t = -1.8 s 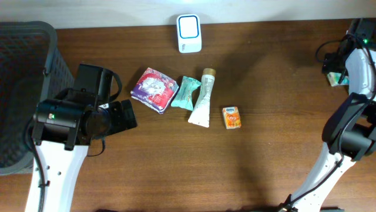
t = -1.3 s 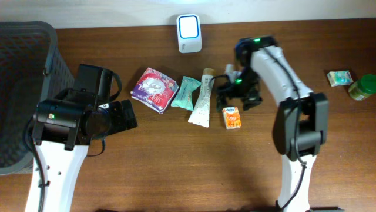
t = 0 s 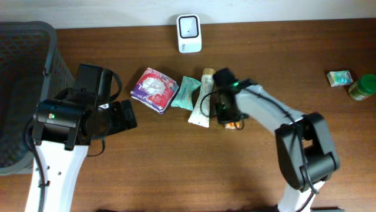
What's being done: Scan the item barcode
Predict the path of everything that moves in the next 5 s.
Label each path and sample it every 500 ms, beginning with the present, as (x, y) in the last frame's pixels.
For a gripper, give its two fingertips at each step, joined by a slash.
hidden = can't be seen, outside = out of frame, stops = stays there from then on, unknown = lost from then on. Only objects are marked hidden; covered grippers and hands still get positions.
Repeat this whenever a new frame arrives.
small orange tissue pack: (233, 118) (225, 110) (238, 115) (231, 102) (224, 89) (211, 82) (202, 86) (200, 86) (201, 66) (200, 25) (197, 17)
robot's right gripper: (228, 119)/(228, 119) (227, 110)/(228, 111) (239, 114)/(260, 120) (241, 108)/(250, 109) (235, 117)/(235, 117) (217, 81)/(217, 81) (203, 88)/(203, 88) (203, 88)/(203, 88) (205, 89)/(205, 89) (208, 27)/(208, 27) (201, 20)/(201, 20)

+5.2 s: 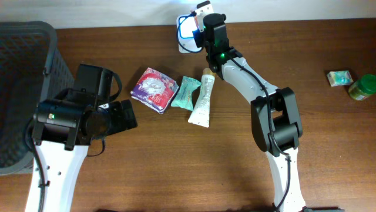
small orange tissue pack: (199, 22) hidden (318, 81) (318, 81) (318, 81) hidden (318, 81) stops
white tube with gold cap: (203, 98) (203, 98) (203, 98) (203, 98) (203, 98) (203, 98) (203, 98) (203, 98) (203, 98) (222, 118) (224, 119)
robot's right gripper: (202, 19)/(202, 19) (217, 22)/(217, 22) (307, 67)/(333, 76) (319, 53)/(349, 67) (319, 48)/(349, 62) (304, 93)/(335, 106) (291, 93)/(317, 104) (210, 97)/(234, 95) (198, 101)/(211, 100) (218, 118)/(224, 117) (217, 108)/(246, 105)

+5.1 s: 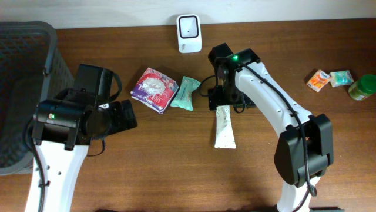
white tube with gold cap: (224, 119) (224, 119) (224, 119) (219, 121) (206, 127) (209, 126) (217, 122) (223, 121) (229, 120) (227, 119) (220, 116)
robot's right gripper: (216, 109)/(244, 107) (209, 112)/(236, 110) (197, 121)/(223, 112) (209, 123)/(230, 116) (218, 122)/(223, 120) (182, 122)/(202, 113) (208, 126)/(228, 118) (209, 121)/(232, 116) (230, 120)/(232, 120) (200, 120)/(221, 114) (222, 122)/(236, 124)

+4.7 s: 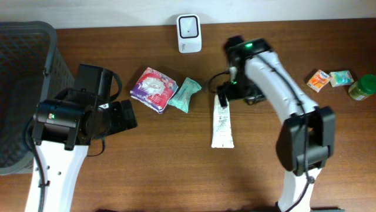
white tube with gold cap: (222, 118) (218, 114) (214, 92) (195, 97) (200, 97) (237, 118) (226, 117) (217, 117) (203, 63) (188, 21) (186, 40)
robot's right gripper: (224, 108)/(251, 103) (223, 124)/(227, 125) (217, 101)/(217, 100) (199, 105)/(199, 105) (203, 104)/(203, 104) (237, 120)/(238, 120) (205, 120)/(227, 117) (213, 117)/(229, 116) (206, 85)/(206, 85) (184, 9)/(184, 9) (191, 42)/(191, 42)

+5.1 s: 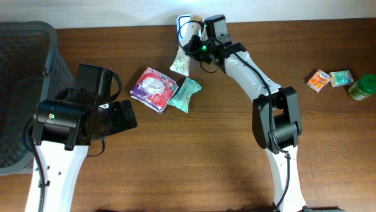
white tube with gold cap: (187, 46) (192, 35) (282, 56) (327, 75) stops
teal wipes pouch: (184, 95) (184, 95) (184, 95) (184, 95) (184, 95) (184, 95) (184, 95) (184, 95) (184, 95) (191, 98) (208, 105)
robot's right gripper: (184, 49)/(184, 49) (188, 38)/(188, 38) (278, 50)/(278, 51) (309, 56)/(326, 69) (193, 92)/(217, 91) (181, 88)/(206, 89) (200, 85)/(224, 91) (197, 84)/(221, 89) (183, 88)/(207, 92) (184, 91)/(204, 97) (185, 98)/(187, 98)

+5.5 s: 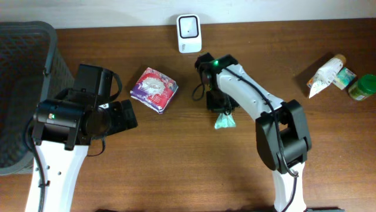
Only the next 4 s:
teal wipes pouch: (224, 112) (226, 115) (239, 113) (237, 113) (235, 114) (247, 111) (248, 112) (211, 120) (197, 123)
robot's right gripper: (223, 113)/(228, 112) (203, 114)/(228, 109) (222, 113)/(240, 111) (230, 112)/(253, 108) (218, 114)/(232, 110) (232, 112)/(249, 109) (246, 108)/(246, 108) (201, 124)/(209, 126) (210, 112)/(210, 112)

